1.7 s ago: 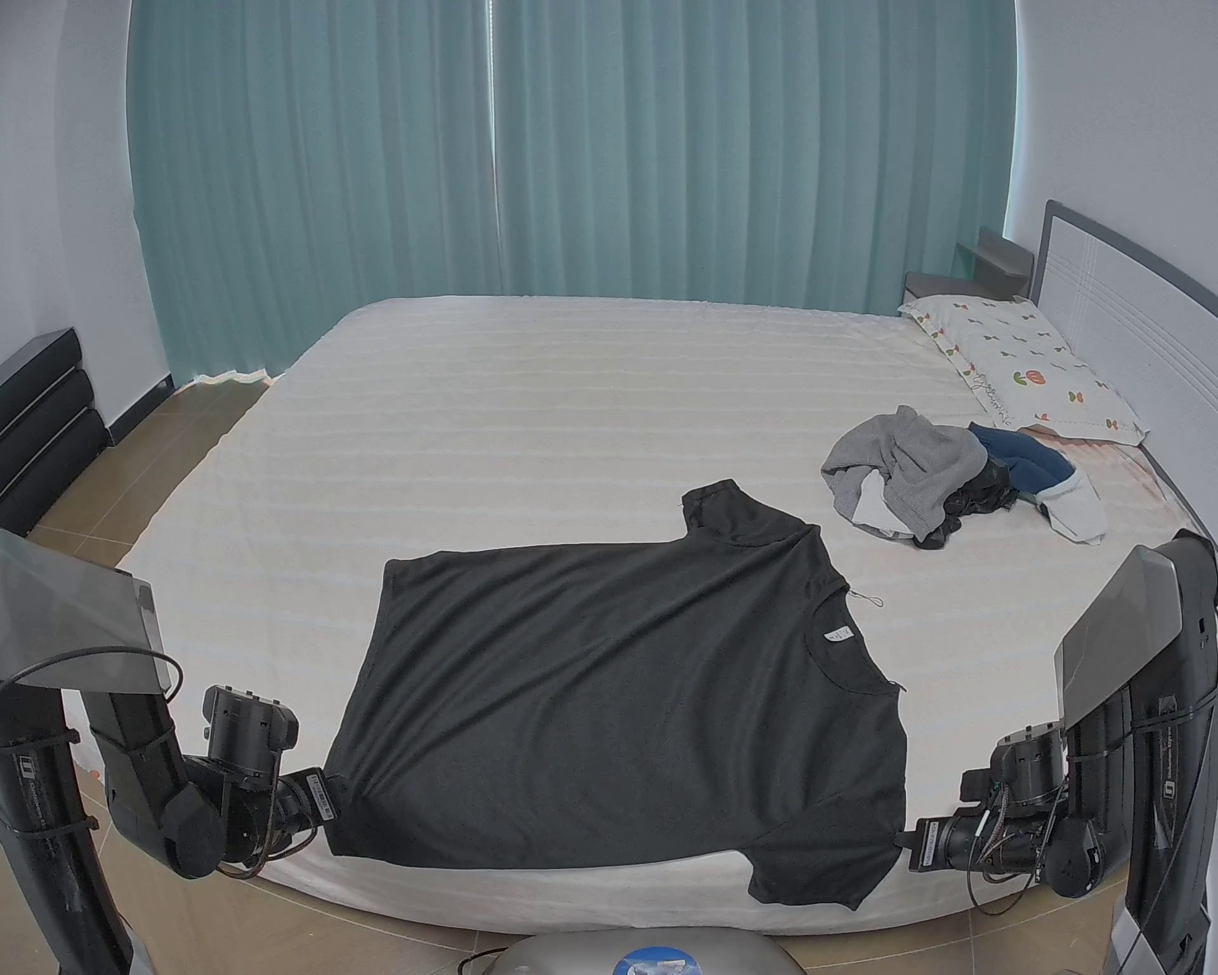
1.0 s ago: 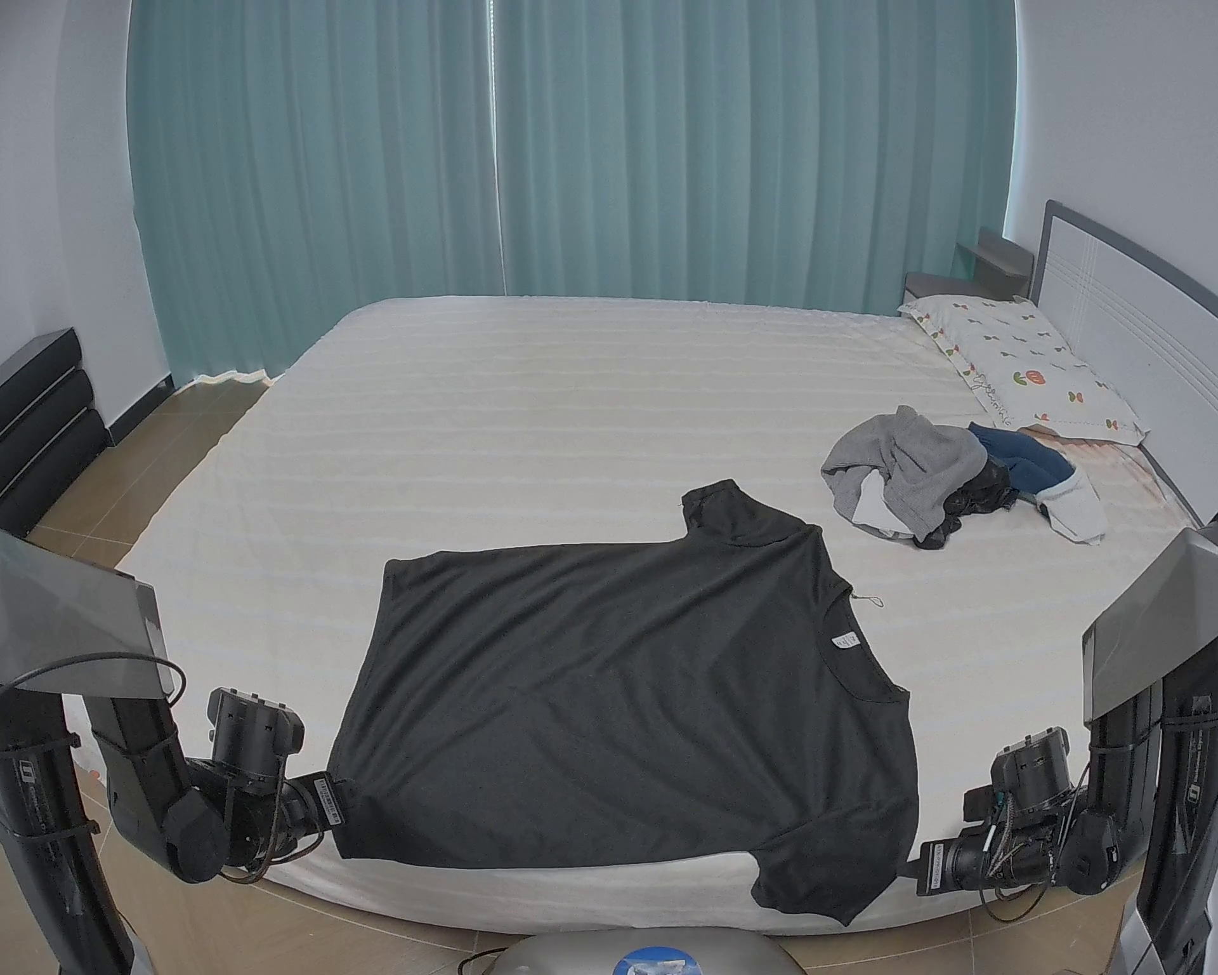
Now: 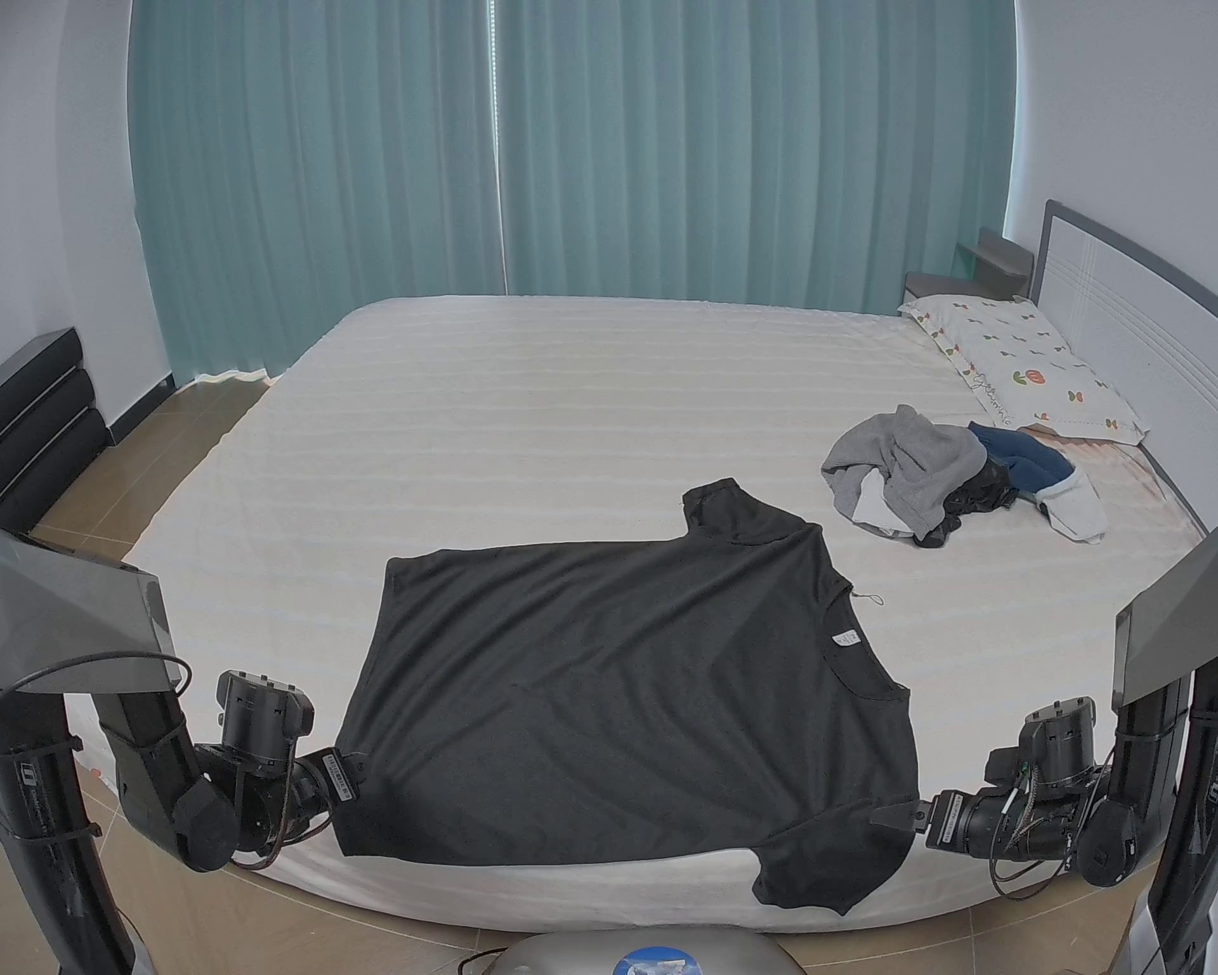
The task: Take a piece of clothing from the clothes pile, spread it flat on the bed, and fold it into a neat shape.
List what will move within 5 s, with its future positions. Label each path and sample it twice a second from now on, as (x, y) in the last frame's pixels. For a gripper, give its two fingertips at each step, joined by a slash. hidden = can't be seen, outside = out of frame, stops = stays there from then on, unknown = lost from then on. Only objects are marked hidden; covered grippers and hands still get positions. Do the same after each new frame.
black t-shirt: (653, 705) (660, 721) (667, 735) (668, 737) (668, 749) (668, 764) (668, 767) (668, 767) (664, 760) (658, 751) (654, 748)
robot's left gripper: (287, 789)/(364, 763) (290, 776)/(365, 744) (274, 764)/(351, 729) (273, 690)/(356, 655) (311, 648)/(386, 604) (342, 635)/(413, 593) (369, 620)/(433, 579) (395, 630)/(455, 589) (409, 601)/(414, 598) (379, 542)/(381, 539) (378, 556)/(383, 551)
robot's right gripper: (877, 806)/(937, 822) (877, 782)/(933, 805) (875, 782)/(931, 805) (871, 784)/(928, 807) (870, 786)/(927, 808) (867, 790)/(924, 811) stops

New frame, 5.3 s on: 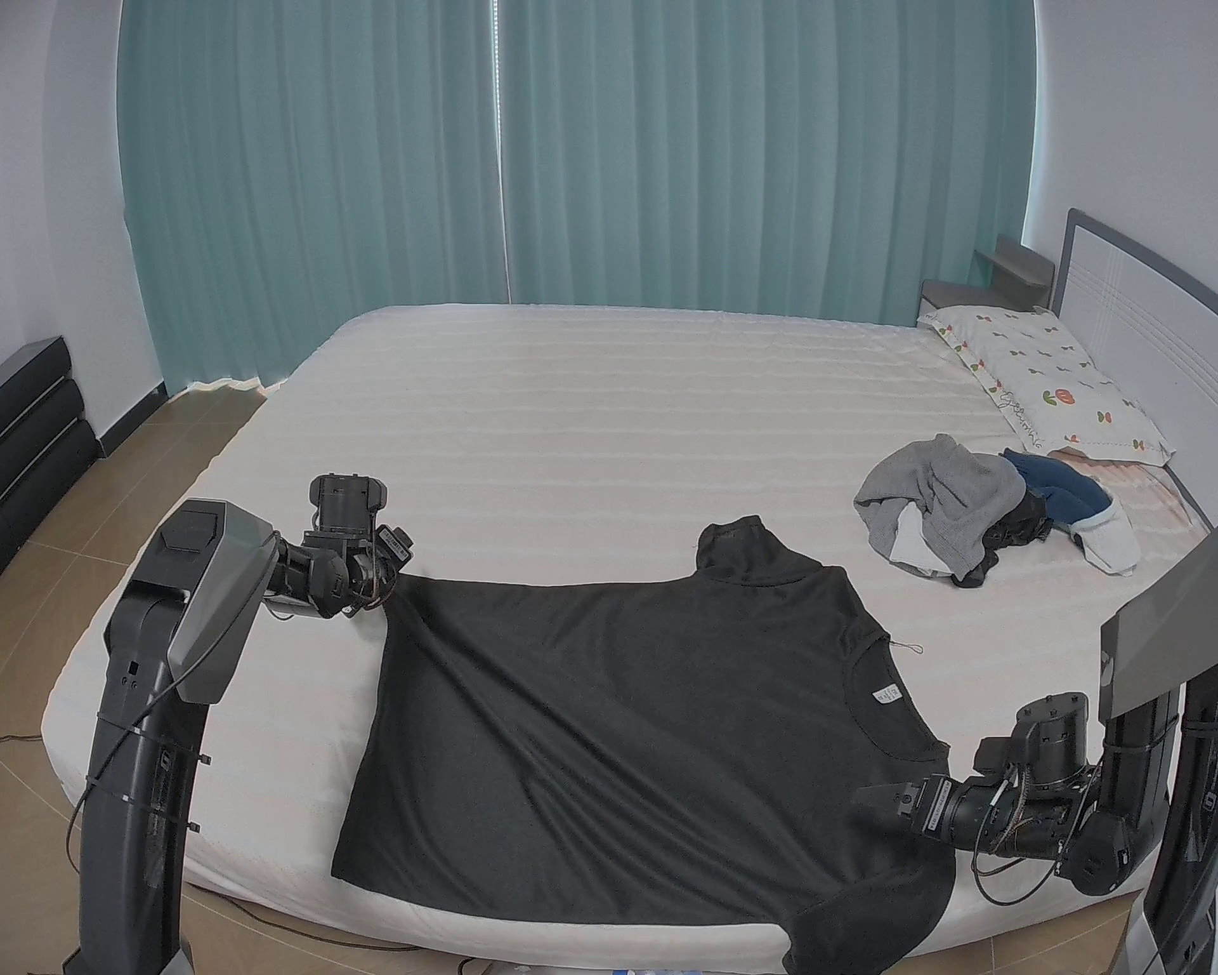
black t-shirt: (657, 750) (657, 750) (657, 738) (657, 725) (657, 725) (657, 725) (655, 726) (646, 728) (639, 729) (639, 729) (639, 714)
robot's left gripper: (357, 593)/(405, 546) (337, 617)/(395, 568) (325, 732)/(397, 688) (329, 780)/(401, 741) (328, 832)/(400, 802) (336, 835)/(390, 813) (337, 841)/(341, 840) (305, 858)/(310, 858) (294, 855)/(299, 855) (296, 852)/(301, 852) (304, 838)/(308, 838)
robot's right gripper: (860, 786)/(917, 809) (871, 770)/(925, 796) (877, 766)/(931, 793) (875, 769)/(928, 796) (873, 770)/(926, 798) (873, 770)/(926, 798) (874, 769)/(928, 797) (887, 766)/(945, 792) (888, 791)/(949, 812) (884, 805)/(946, 824) (881, 804)/(944, 823)

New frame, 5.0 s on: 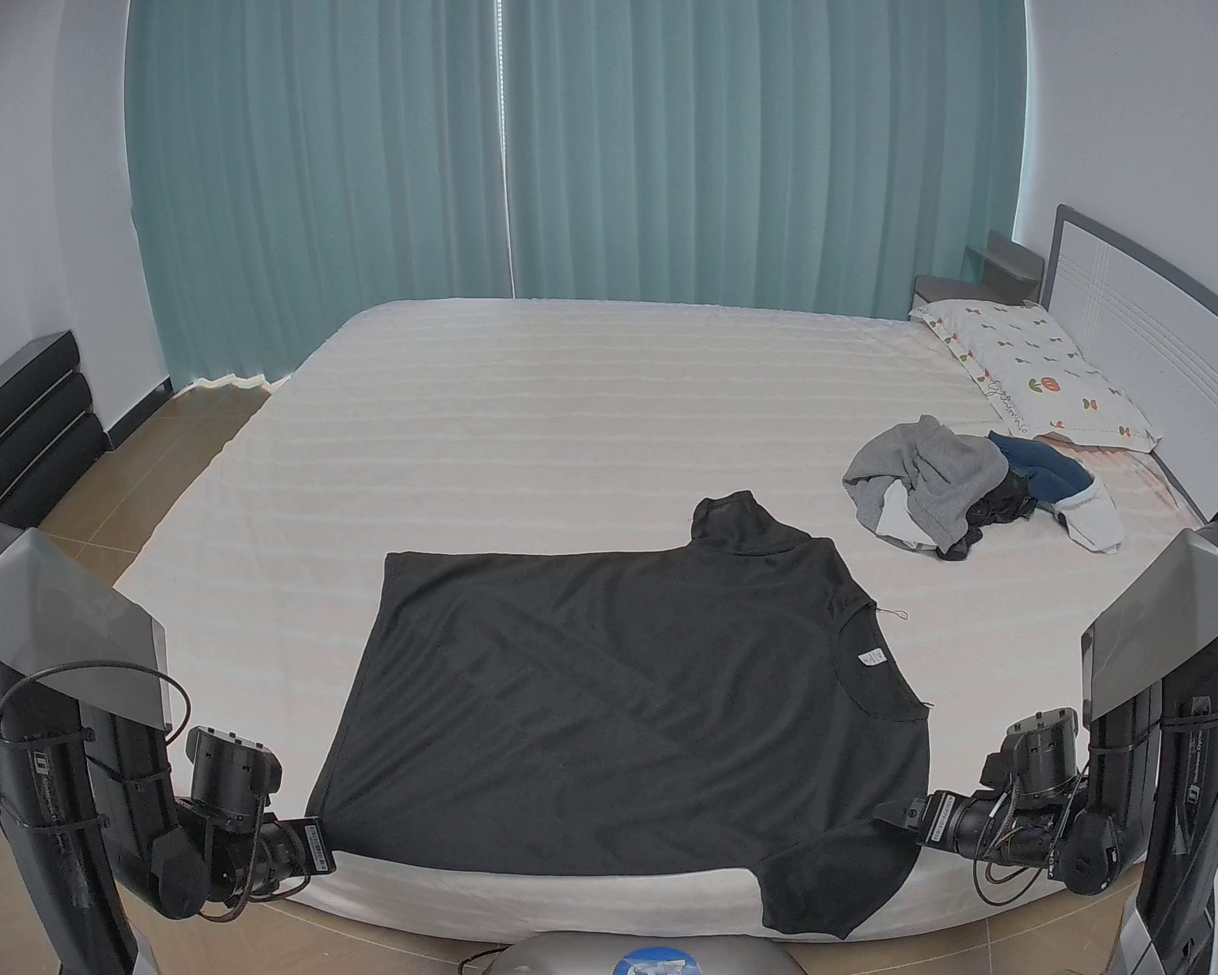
robot's left gripper: (304, 838)/(308, 838) (306, 828)/(318, 827) (283, 835)/(361, 822) (317, 845)/(390, 837) (322, 835)/(389, 825) (324, 815)/(388, 804) (351, 817)/(357, 817) (340, 815)/(344, 814) (340, 801)/(343, 800) stops
robot's right gripper: (881, 804)/(944, 823) (881, 803)/(943, 822) (876, 801)/(938, 820) (874, 801)/(937, 820) (871, 803)/(934, 822) (870, 803)/(932, 822) (870, 803)/(932, 821) (872, 800)/(934, 818) (861, 768)/(922, 789) (892, 724)/(895, 725) (881, 688)/(894, 694)

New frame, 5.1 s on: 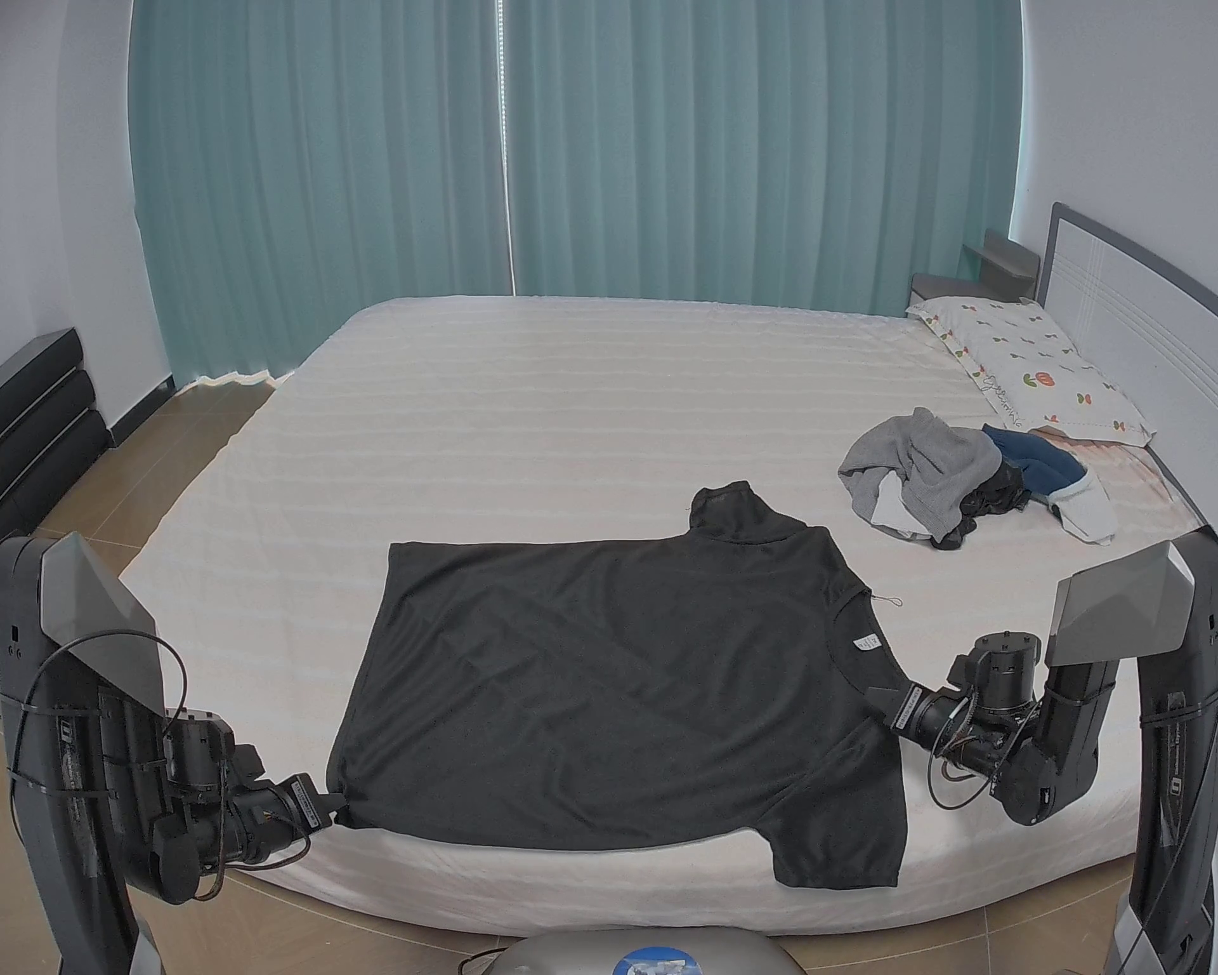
black t-shirt: (638, 689) (638, 690) (639, 691) (639, 691) (640, 691) (642, 691) (643, 691) (643, 706) (643, 721) (643, 737) (641, 743)
robot's left gripper: (340, 804)/(343, 802) (340, 804)/(343, 803) (340, 804)/(343, 803) (340, 805)/(343, 803) (340, 805)/(343, 803) (334, 803)/(337, 801) (316, 796)/(319, 795) (298, 827)/(302, 827) (294, 829)/(299, 829) (286, 856)/(290, 856) (282, 862)/(286, 862)
robot's right gripper: (871, 685)/(903, 701) (885, 742)/(935, 763) (862, 799)/(917, 806) (849, 799)/(904, 805) (896, 816)/(899, 817) (907, 825)/(910, 826) (921, 847)/(924, 848) (932, 861)/(936, 861) (940, 889)/(943, 889) (942, 901)/(946, 900) (945, 898)/(949, 897)

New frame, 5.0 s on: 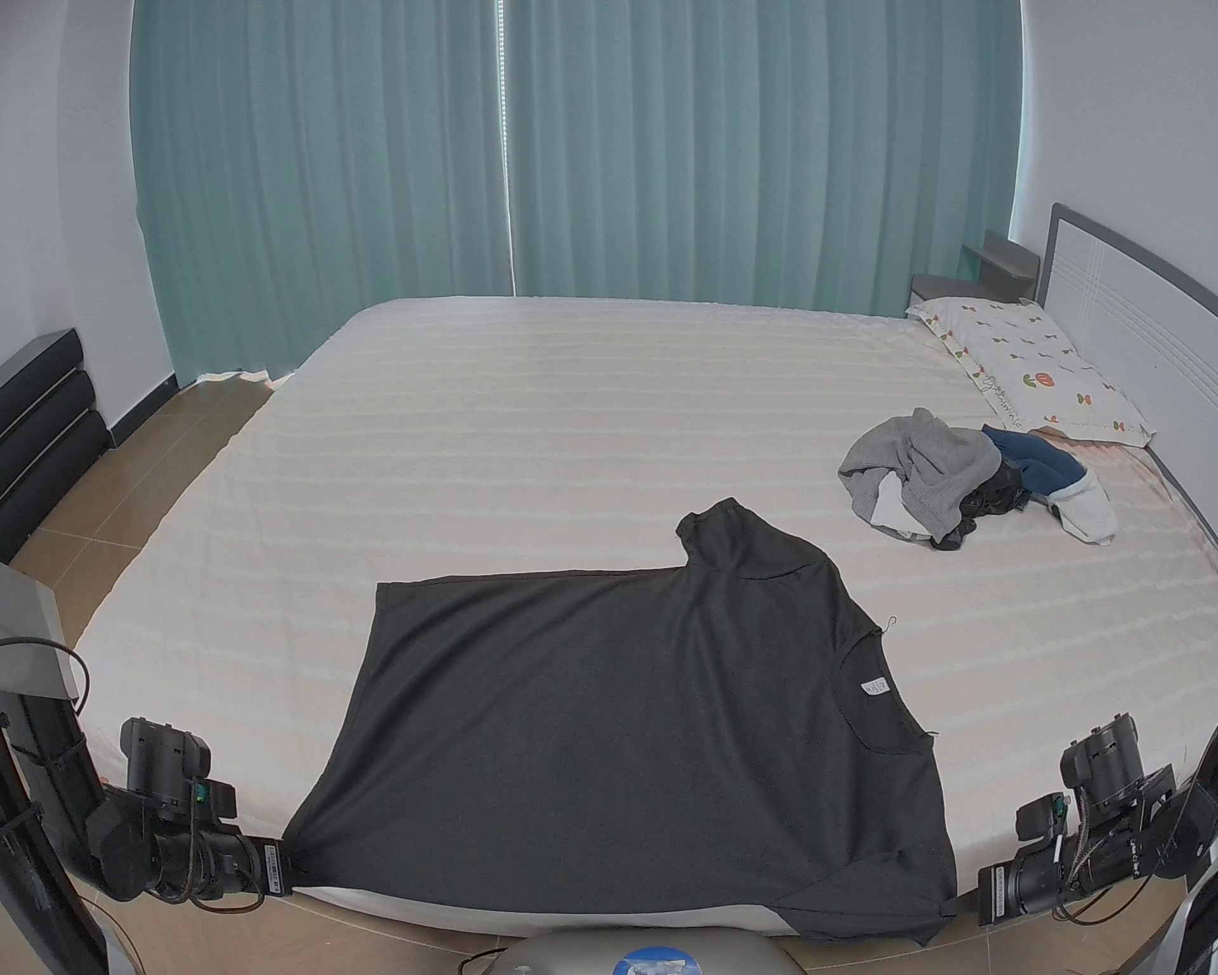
black t-shirt: (641, 743) (642, 715) (643, 689) (644, 687) stops
robot's left gripper: (282, 862)/(286, 862) (285, 772)/(289, 770) (290, 743)/(294, 741) (289, 753)/(292, 752) (290, 722)/(294, 719) (313, 697)/(316, 694) (334, 684)/(337, 681) (344, 683)/(347, 680) (348, 683)/(354, 675) (332, 708)/(372, 646) (331, 711)/(360, 639)
robot's right gripper: (945, 898)/(949, 897) (943, 812)/(947, 812) (940, 747)/(943, 747) (951, 723)/(955, 724) (950, 713)/(953, 714) (916, 676)/(919, 677) (899, 670)/(903, 672) (899, 669)/(902, 671) (891, 672)/(894, 674) (875, 634)/(920, 675) (874, 679)/(916, 730)

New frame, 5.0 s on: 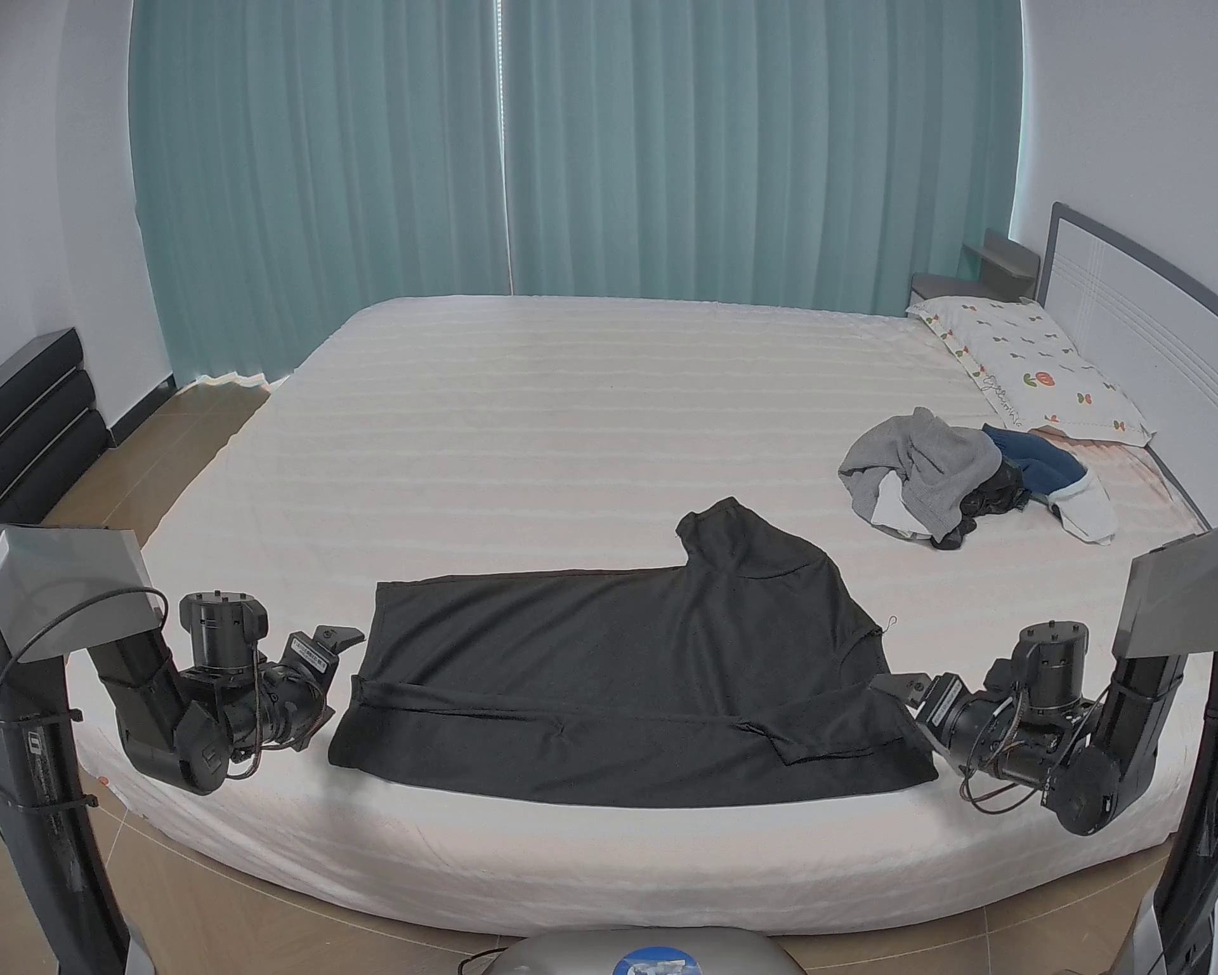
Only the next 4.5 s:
robot's right gripper: (874, 679)/(916, 730) (835, 711)/(881, 761) (828, 707)/(876, 757) (846, 733)/(853, 740) (855, 730)/(858, 733) (830, 705)/(872, 752) (822, 702)/(870, 752) (836, 717)/(857, 738) (848, 728)/(851, 731) (849, 744)/(852, 747)

